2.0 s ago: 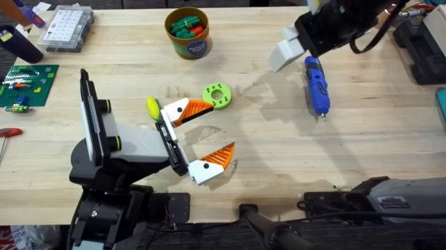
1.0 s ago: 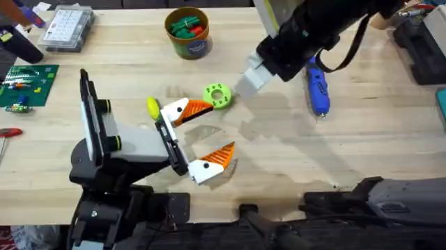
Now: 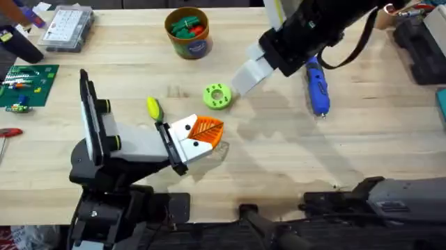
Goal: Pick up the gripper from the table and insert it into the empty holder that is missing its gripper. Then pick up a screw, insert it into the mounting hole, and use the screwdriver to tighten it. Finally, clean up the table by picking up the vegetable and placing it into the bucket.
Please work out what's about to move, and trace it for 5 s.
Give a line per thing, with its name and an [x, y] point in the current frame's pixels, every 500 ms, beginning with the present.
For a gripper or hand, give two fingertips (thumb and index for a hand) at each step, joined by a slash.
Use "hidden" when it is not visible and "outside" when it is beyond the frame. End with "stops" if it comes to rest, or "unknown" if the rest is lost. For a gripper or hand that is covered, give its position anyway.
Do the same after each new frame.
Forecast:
blue electric screwdriver: [317, 86] [317, 86] [317, 86] [317, 86] [317, 86] [317, 86] [315, 74] [314, 23] hidden hidden hidden
right gripper: [234, 94]/[254, 79] [276, 69]/[312, 53] [314, 56]/[355, 53] [302, 70]/[337, 68] [296, 79]/[326, 79] [302, 82]/[325, 80] [305, 80]/[325, 79] outside outside outside outside

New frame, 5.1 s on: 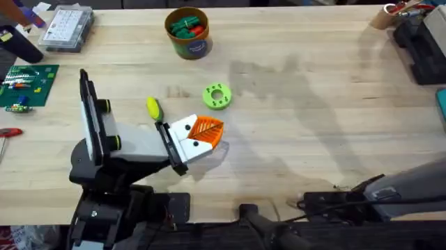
blue electric screwdriver: hidden hidden [193, 8] [186, 18] [178, 28] [171, 39] [165, 48] [162, 55] [164, 60] stops
right gripper: outside outside outside [169, 2]/[171, 0] [163, 11]/[166, 4] [152, 27]/[158, 10] [143, 42]/[152, 18] [144, 56]/[151, 32] [149, 64]/[156, 40] stops

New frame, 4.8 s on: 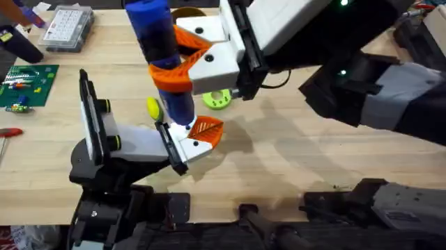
blue electric screwdriver: [164, 62] [164, 63] [164, 63] [164, 63] [163, 64] [163, 55] [194, 41] [247, 27] [273, 41] [282, 58] [289, 63]
left gripper: [223, 122]/[224, 124] [223, 122]/[224, 124] [223, 122]/[224, 124] [223, 122]/[224, 124] [223, 122]/[224, 123] [223, 121]/[223, 123] [222, 121]/[223, 122] [222, 121]/[223, 122] [221, 119]/[222, 120] [215, 111]/[217, 113] [202, 97]/[217, 111]
right gripper: [148, 65]/[155, 43] [149, 66]/[156, 44] [149, 66]/[156, 44] [149, 66]/[156, 44] [149, 67]/[156, 45] [147, 58]/[154, 36] [175, 37]/[183, 20] [222, 12]/[234, 6] [256, 37]/[265, 28] [272, 67]/[277, 52] [279, 81]/[283, 51]

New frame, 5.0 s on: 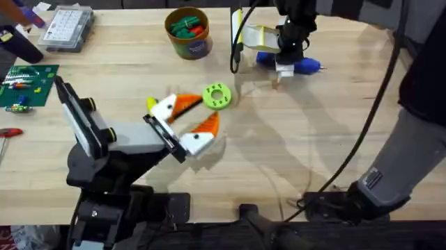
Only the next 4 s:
blue electric screwdriver: [289, 63] [288, 64] [288, 64] [288, 64] [288, 64] [288, 64] [288, 64] [287, 69] [284, 91]
left gripper: [202, 97]/[217, 111] [186, 97]/[214, 111] [176, 99]/[195, 100] [173, 94]/[189, 94] [172, 93]/[189, 93] [169, 92]/[187, 91] [151, 86]/[182, 83] [133, 77]/[172, 80] [130, 76]/[169, 78]
right gripper: [279, 81]/[283, 51] [270, 70]/[282, 50] [268, 74]/[281, 59] [273, 71]/[289, 59] [274, 70]/[291, 58] [278, 68]/[300, 57] [299, 61]/[339, 49] [312, 66]/[361, 47] [323, 69]/[369, 58]
hand on the right: outside outside outside outside outside outside [285, 110]/[293, 102] [281, 79]/[288, 60] [279, 103]/[290, 84]

